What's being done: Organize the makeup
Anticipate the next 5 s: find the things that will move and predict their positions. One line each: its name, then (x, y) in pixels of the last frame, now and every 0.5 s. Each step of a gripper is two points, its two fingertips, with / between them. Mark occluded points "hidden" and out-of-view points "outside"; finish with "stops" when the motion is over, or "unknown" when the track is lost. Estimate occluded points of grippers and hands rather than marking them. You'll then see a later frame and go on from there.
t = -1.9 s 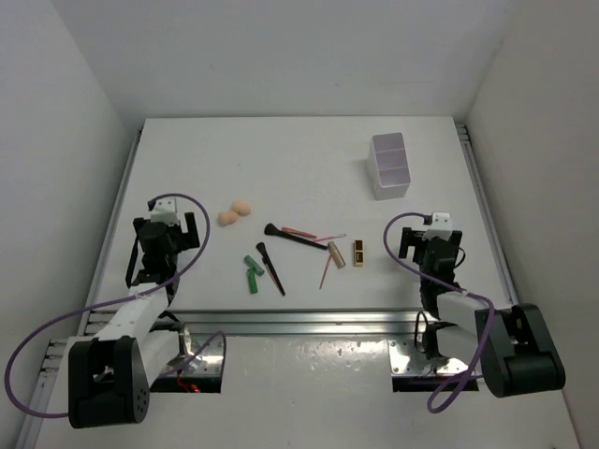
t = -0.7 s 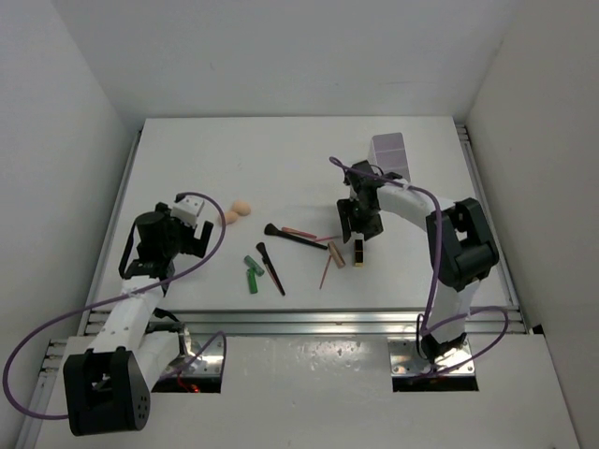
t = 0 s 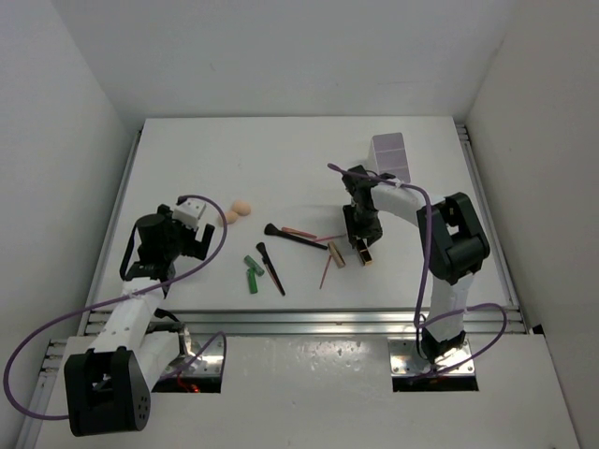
black and gold lipstick: (363, 252) (363, 253) hidden hidden (390, 175) (383, 178) (379, 179) hidden hidden (387, 183) (387, 183)
robot's right gripper: (355, 246)/(367, 245) (359, 244)/(365, 243) (392, 174)/(398, 175) (391, 159)/(397, 159) (386, 178)/(391, 179) (379, 179)/(385, 179) (377, 179)/(383, 179) (376, 176)/(395, 175) (341, 195)/(358, 188) (330, 247)/(342, 241) (335, 250)/(340, 247)

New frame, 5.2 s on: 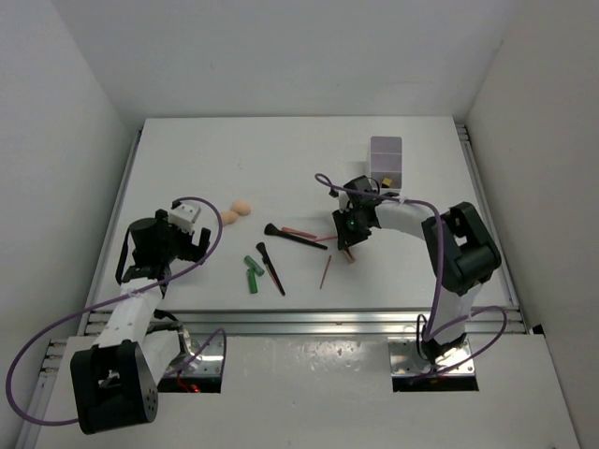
rose gold tube: (346, 251) (363, 215) (385, 160) (385, 167) (383, 170) (382, 172) hidden hidden hidden (382, 182) (382, 182)
robot's left gripper: (181, 229)/(209, 242) (181, 229)/(209, 242) (183, 231)/(211, 245) (184, 233)/(211, 247) (185, 233)/(211, 248) (186, 233)/(212, 248) (186, 233)/(212, 248) (193, 210)/(214, 231) (212, 212)/(225, 231) (218, 216)/(229, 231) (226, 222)/(226, 222)
robot's right gripper: (341, 247)/(346, 246) (357, 213)/(362, 211) (380, 158)/(386, 157) (380, 166)/(386, 166) (378, 169)/(384, 169) (379, 172)/(390, 172) (360, 172)/(383, 166) (328, 221)/(347, 208) (336, 237)/(356, 223) (339, 243)/(359, 230) (340, 244)/(360, 230)

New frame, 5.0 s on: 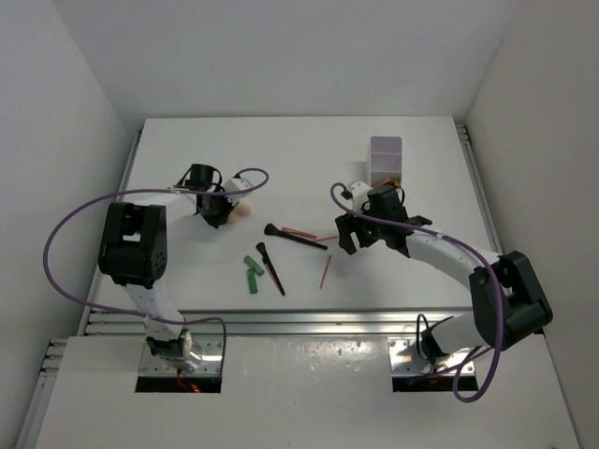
peach makeup sponge: (229, 217) (238, 206) (300, 133) hidden hidden hidden hidden hidden (381, 169) stops
robot's left gripper: (226, 221)/(226, 222) (220, 220)/(220, 220) (320, 126)/(320, 126) (384, 163)/(384, 163) (385, 157)/(385, 157) (380, 159)/(387, 168) (380, 159)/(391, 174) (350, 125)/(359, 153) (243, 199)/(243, 223) (244, 191)/(245, 217) (247, 203)/(247, 203)
robot's right gripper: (340, 243)/(360, 230) (350, 233)/(371, 224) (402, 231)/(426, 237) (409, 241)/(434, 248) (409, 252)/(435, 257) (408, 253)/(434, 258) (408, 252)/(434, 256) (395, 250)/(420, 251) (377, 249)/(401, 245) (373, 251)/(396, 246) (372, 248)/(395, 243)

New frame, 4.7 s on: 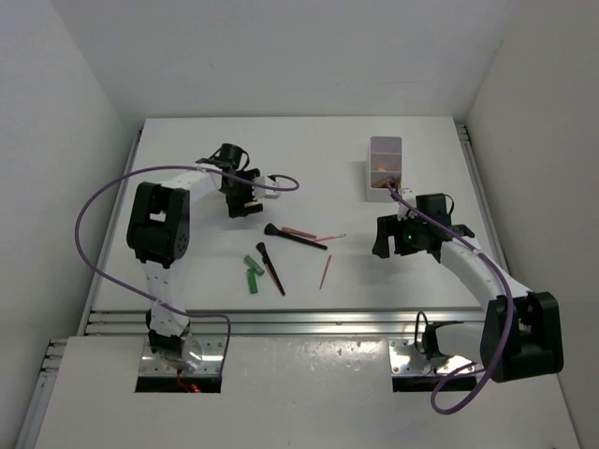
peach makeup sponge: (246, 205) hidden hidden hidden hidden hidden (375, 166) stops
robot's left gripper: (245, 194)/(247, 216) (249, 197)/(249, 197) (348, 127)/(348, 127) (388, 165)/(388, 165) (385, 160)/(385, 160) (382, 151)/(391, 166) (386, 143)/(396, 164) (288, 92)/(310, 109) (160, 202)/(187, 200) (152, 235)/(178, 227) (153, 232)/(178, 223)
robot's right gripper: (373, 251)/(396, 246) (372, 247)/(395, 243) (397, 248)/(423, 253) (403, 256)/(429, 260) (401, 260)/(428, 262) (401, 260)/(428, 262) (399, 258)/(426, 258) (356, 228)/(375, 217) (249, 256)/(256, 241) (239, 254)/(247, 241) (241, 260)/(248, 248)

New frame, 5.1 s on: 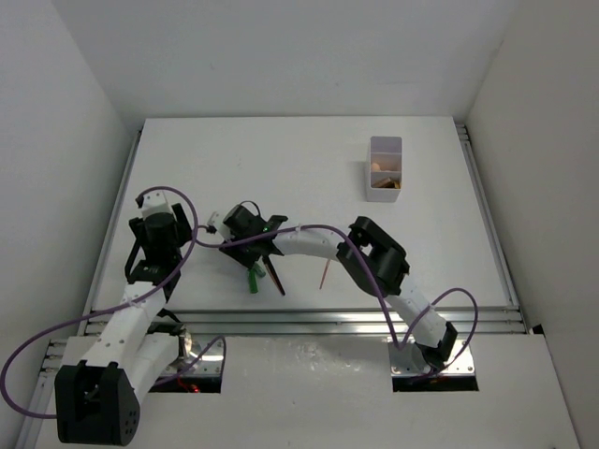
green tube: (255, 267) (256, 267) (261, 263) hidden hidden hidden hidden hidden (387, 184) stops
robot's left gripper: (154, 231)/(180, 222) (157, 230)/(182, 221) (158, 229)/(183, 221) (160, 231)/(185, 224) (160, 236)/(186, 228) (153, 241)/(177, 232) (150, 242)/(175, 233) (151, 243)/(176, 234) (148, 240)/(173, 230) (145, 236)/(170, 226) (142, 232)/(168, 221)
robot's right gripper: (243, 261)/(250, 249) (249, 263)/(254, 253) (251, 258)/(254, 253) (262, 192)/(266, 188) (378, 158)/(384, 159) (399, 164)/(403, 166) (391, 166)/(396, 169) (382, 168)/(400, 176) (303, 175)/(328, 165) (242, 271)/(258, 253) (247, 283)/(259, 271)

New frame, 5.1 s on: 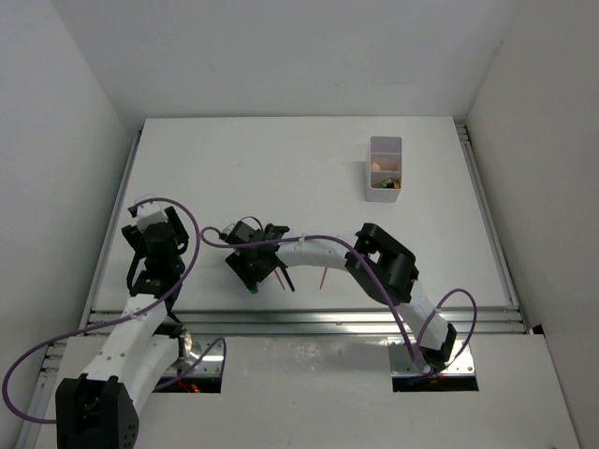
green tube: (252, 281) (259, 276) (301, 191) hidden hidden hidden hidden hidden hidden hidden hidden
robot's left gripper: (143, 231)/(169, 220) (143, 230)/(170, 218) (151, 233)/(177, 224) (159, 227)/(185, 221) (160, 226)/(185, 221) (158, 225)/(184, 220) (159, 228)/(184, 223) (159, 230)/(185, 225) (166, 229)/(191, 225) (171, 231)/(196, 228) (171, 232)/(196, 230)
robot's right gripper: (249, 284)/(261, 273) (256, 276)/(260, 273) (298, 191)/(302, 191) (376, 178)/(380, 180) (384, 166)/(388, 168) (376, 176)/(381, 178) (371, 170)/(390, 178) (370, 155)/(394, 158) (312, 224)/(318, 217) (324, 240)/(331, 233) (329, 241)/(345, 243)

